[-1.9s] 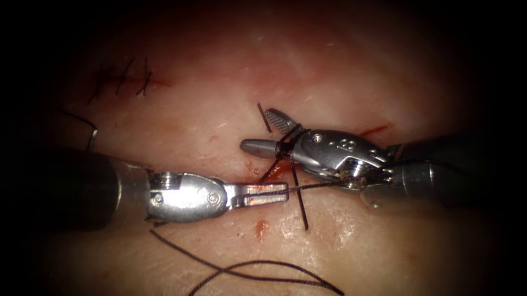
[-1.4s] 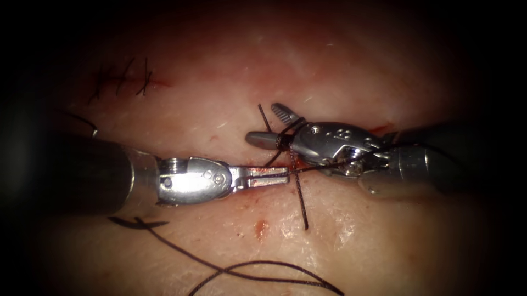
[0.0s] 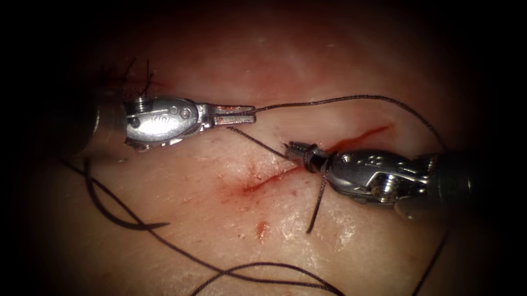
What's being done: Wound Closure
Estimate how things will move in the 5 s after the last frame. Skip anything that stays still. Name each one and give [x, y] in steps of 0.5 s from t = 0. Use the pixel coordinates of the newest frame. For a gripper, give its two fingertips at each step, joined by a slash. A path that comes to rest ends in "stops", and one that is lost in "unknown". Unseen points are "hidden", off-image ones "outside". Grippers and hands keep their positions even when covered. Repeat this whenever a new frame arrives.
black suture thread: [263, 199] [270, 189] [272, 185] [272, 188] [271, 190] [271, 190] [270, 191] [272, 196] [270, 200] [268, 203] [276, 203]
left gripper: [254, 109]/[255, 118] [263, 41]/[264, 46] outside outside outside outside outside outside outside [301, 0]/[303, 1] [296, 43]/[299, 50]
right gripper: [286, 152]/[289, 144] [299, 192]/[302, 184] [305, 229]/[309, 222] [310, 253]/[314, 245] [312, 263]/[316, 255] [312, 270]/[316, 262] [313, 277]/[317, 270] outside [402, 231]/[408, 187] [363, 185]/[366, 163] [286, 152]/[287, 145]

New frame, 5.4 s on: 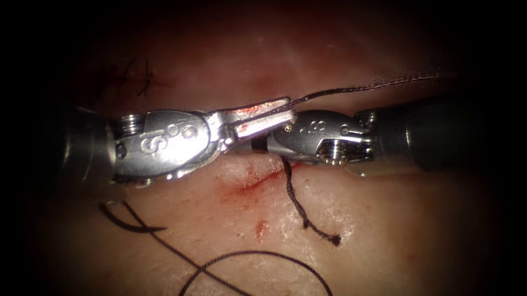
black suture thread: [287, 202] [268, 203] [268, 191] [275, 181] [275, 181] [268, 184] [266, 185] [270, 184] [273, 184] [275, 183] [278, 185]
left gripper: [290, 101]/[294, 115] [288, 183]/[292, 195] [259, 174]/[263, 185] [259, 155]/[264, 166] [263, 149]/[268, 160] [282, 152]/[286, 164] [288, 161]/[291, 173] [273, 161]/[278, 172] [257, 156]/[262, 166] [246, 141]/[250, 151] [261, 137]/[265, 148]
right gripper: [219, 148]/[219, 141] [204, 143]/[205, 137] [229, 137]/[228, 130] [268, 168]/[266, 161] [291, 197]/[267, 166] [284, 174]/[270, 154] [258, 145]/[257, 138] [254, 154]/[246, 136] [265, 176]/[243, 141] [271, 189]/[248, 150] [292, 217]/[261, 181]

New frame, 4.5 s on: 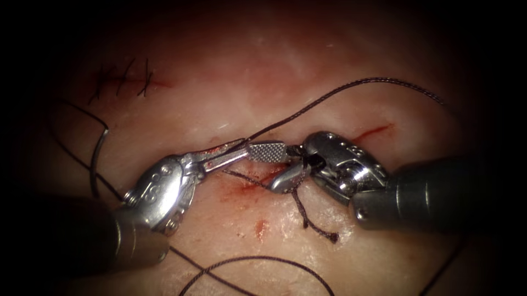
black suture thread: [275, 183] [278, 185] [279, 188] [280, 192] [281, 195] [283, 198] [285, 203] [280, 206] [282, 199] stops
curved suture needle: [110, 197] [110, 197] [107, 197] [103, 197] [100, 198] stops
left gripper: [246, 141]/[250, 151] [261, 137]/[265, 148] [266, 138]/[270, 148] [269, 139]/[272, 150] [271, 141]/[275, 152] [278, 134]/[282, 145] [291, 131]/[295, 142] [284, 146]/[289, 157] [279, 139]/[283, 149] [279, 140]/[283, 150] [274, 160]/[279, 171]
right gripper: [271, 189]/[248, 150] [292, 217]/[261, 181] [302, 226]/[265, 197] [309, 229]/[267, 209] [316, 233]/[270, 220] [326, 233]/[279, 228] [336, 233]/[291, 235] [335, 230]/[295, 236] [339, 249]/[309, 256] [343, 246]/[303, 253] [332, 230]/[301, 233]

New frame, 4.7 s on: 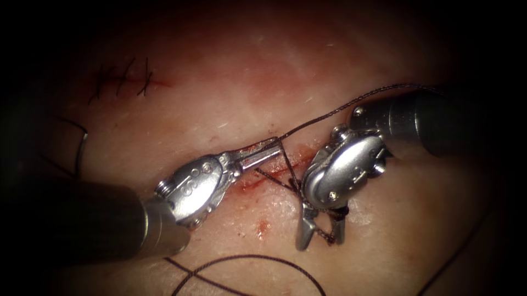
black suture thread: [282, 199] [281, 199] [280, 199] [278, 206] [272, 221] [256, 226] [246, 224] [245, 222] [249, 218] [254, 213] [254, 201]
left gripper: [278, 140]/[282, 150] [272, 174]/[277, 185] [267, 209]/[272, 219] [271, 242]/[275, 252] outside outside outside outside outside [380, 255]/[384, 268] [373, 215]/[377, 229]
right gripper: [339, 243]/[301, 249] [328, 220]/[301, 223] [316, 197]/[301, 197] [309, 173]/[301, 169] [283, 157]/[276, 154] [261, 152]/[255, 148] [251, 144]/[245, 139] [247, 134]/[241, 129] [262, 129]/[248, 99] [311, 93]/[299, 55] [296, 147]/[287, 104]

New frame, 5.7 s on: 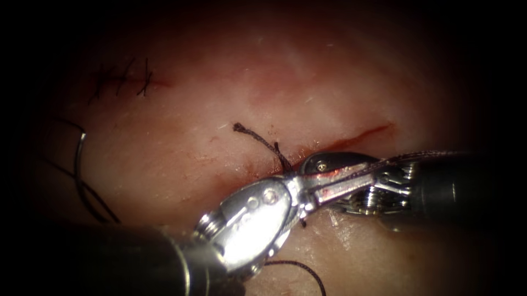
black suture thread: [267, 186] [282, 197] [278, 199] [284, 193] [290, 188] [296, 183] [290, 184] [285, 192] [268, 214] [251, 228] [266, 222]
left gripper: [371, 165]/[375, 179] [347, 121]/[351, 134] [324, 123]/[325, 135] [313, 139]/[314, 150] [302, 155]/[303, 165] [291, 170]/[291, 180] [286, 169]/[288, 179] [292, 176]/[295, 186] [275, 159]/[276, 170] [269, 167]/[271, 178] [279, 176]/[280, 189]
right gripper: [252, 199]/[250, 192] [240, 223]/[239, 217] [249, 225]/[245, 218] [260, 209]/[257, 202] [272, 192]/[270, 186] [284, 175]/[282, 169] [289, 169]/[287, 163] [281, 155]/[280, 145] [269, 163]/[268, 132] [262, 173]/[263, 139] [272, 174]/[270, 142]

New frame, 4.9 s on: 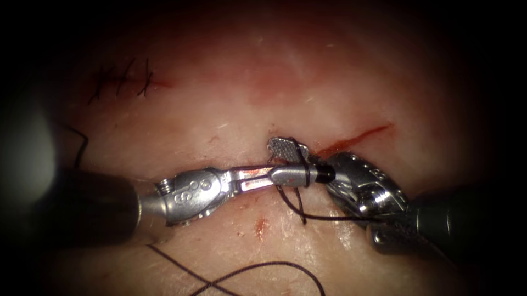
black suture thread: [268, 224] [259, 215] [249, 206] [250, 208] [251, 209] [252, 209] [243, 211] [229, 209] [226, 196] [220, 192] [222, 192]
left gripper: [276, 169]/[278, 181] [290, 204]/[292, 223] [305, 238]/[306, 265] [313, 251]/[315, 268] [315, 257]/[315, 267] [305, 251]/[306, 261] [256, 180]/[257, 189] [236, 106]/[236, 114] [236, 70]/[236, 79] [205, 53]/[205, 61] [200, 41]/[200, 49]
right gripper: [271, 175]/[268, 143] [277, 169]/[275, 140] [283, 162]/[282, 136] [272, 167]/[275, 139] [257, 170]/[266, 141] [236, 173]/[252, 142] [275, 174]/[273, 155] [288, 183]/[284, 173] [308, 194]/[308, 185] [335, 203]/[335, 195] [325, 223]/[326, 214]

